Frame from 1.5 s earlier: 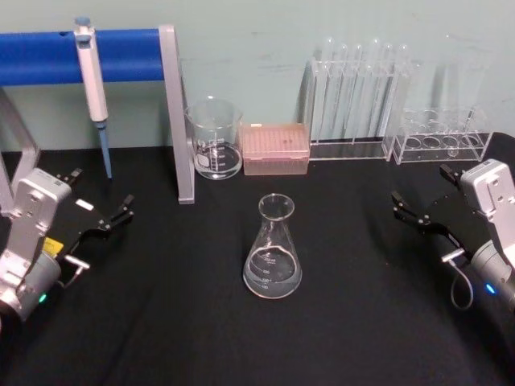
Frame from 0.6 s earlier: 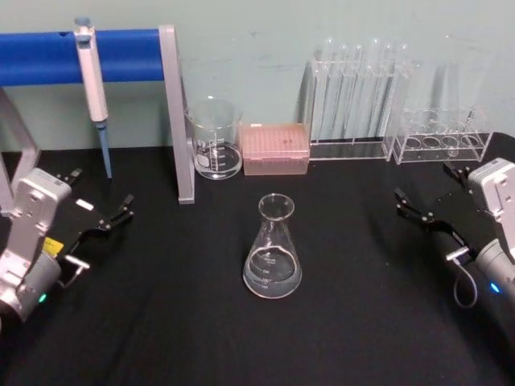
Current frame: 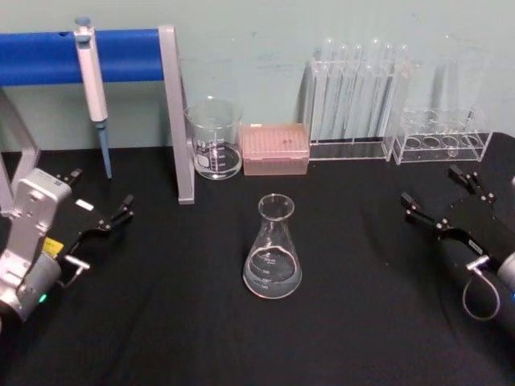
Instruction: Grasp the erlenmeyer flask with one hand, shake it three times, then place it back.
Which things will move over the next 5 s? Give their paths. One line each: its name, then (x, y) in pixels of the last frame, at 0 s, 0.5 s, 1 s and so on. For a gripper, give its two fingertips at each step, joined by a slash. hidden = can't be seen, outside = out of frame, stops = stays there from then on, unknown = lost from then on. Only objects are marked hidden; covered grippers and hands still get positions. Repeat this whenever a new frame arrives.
robot's right gripper: (409, 198)/(454, 172) (384, 217)/(424, 186) (338, 228)/(371, 191) (302, 237)/(329, 197) (278, 239)/(303, 199) (264, 233)/(288, 195) (257, 231)/(281, 194) (256, 232)/(280, 195) (256, 231)/(281, 195) (257, 228)/(278, 197) (262, 220)/(274, 204)

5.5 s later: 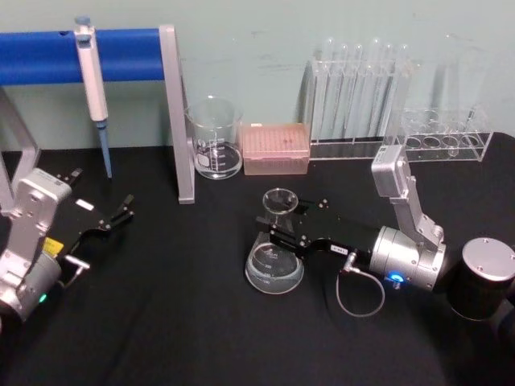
glass erlenmeyer flask: (276, 247) (275, 244) (281, 215) (291, 187) (299, 171) (268, 185) (226, 216) (246, 201) (280, 175) (348, 155) (346, 158)
robot's right gripper: (262, 221)/(274, 204) (262, 219)/(273, 202) (266, 193)/(278, 175) (285, 150)/(299, 134) (293, 137)/(308, 122) (260, 155)/(273, 137) (208, 190)/(219, 169) (204, 191)/(215, 169) (261, 148)/(275, 131) (344, 123)/(361, 109) (340, 126)/(357, 112)

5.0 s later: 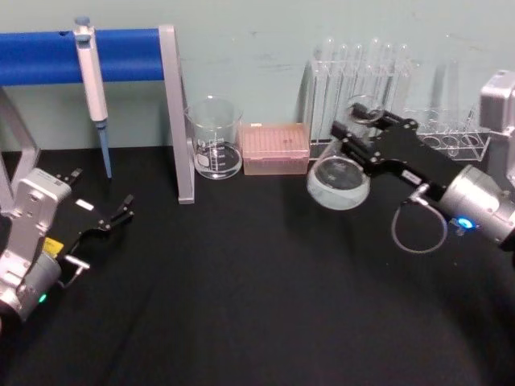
glass erlenmeyer flask: (346, 158) (270, 187) (233, 209) (254, 196) (321, 168) (363, 160) (336, 166) (291, 185) (264, 199) (257, 208) (261, 222)
robot's right gripper: (340, 126)/(357, 112) (261, 155)/(274, 137) (212, 185)/(224, 164) (230, 171)/(243, 151) (314, 136)/(330, 121) (357, 127)/(375, 114) (328, 134)/(344, 120) (282, 153)/(296, 137) (245, 171)/(258, 154) (245, 176)/(257, 158) (247, 194)/(259, 176)

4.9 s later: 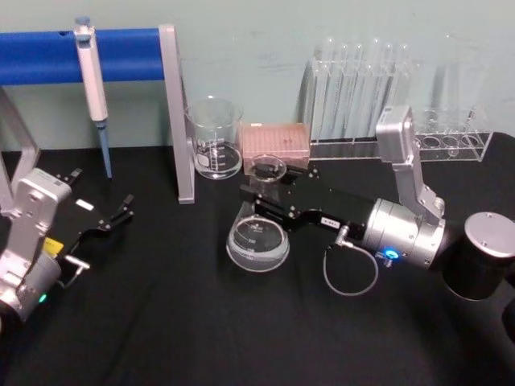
glass erlenmeyer flask: (261, 219) (262, 236) (264, 247) (264, 253) (265, 257) stops
robot's right gripper: (247, 189)/(259, 172) (248, 207)/(259, 190) (248, 219)/(260, 202) (249, 229)/(260, 212) (249, 231)/(260, 215) (250, 232)/(260, 215) (248, 238)/(262, 216) (244, 244)/(268, 207) (244, 243)/(268, 207) (244, 243)/(268, 206) (253, 249)/(277, 213)

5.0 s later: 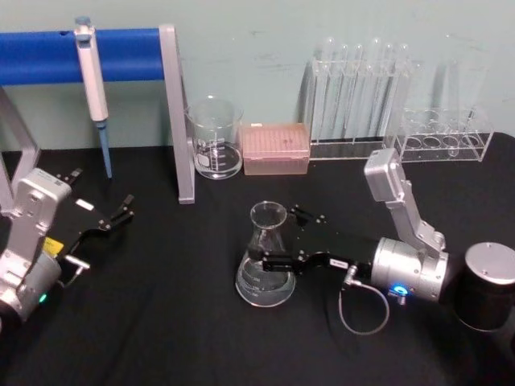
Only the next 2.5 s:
robot's right gripper: (253, 249)/(277, 213) (289, 252)/(316, 218) (331, 220)/(364, 194) (327, 200)/(364, 179) (322, 197)/(359, 178) (322, 198)/(359, 179)

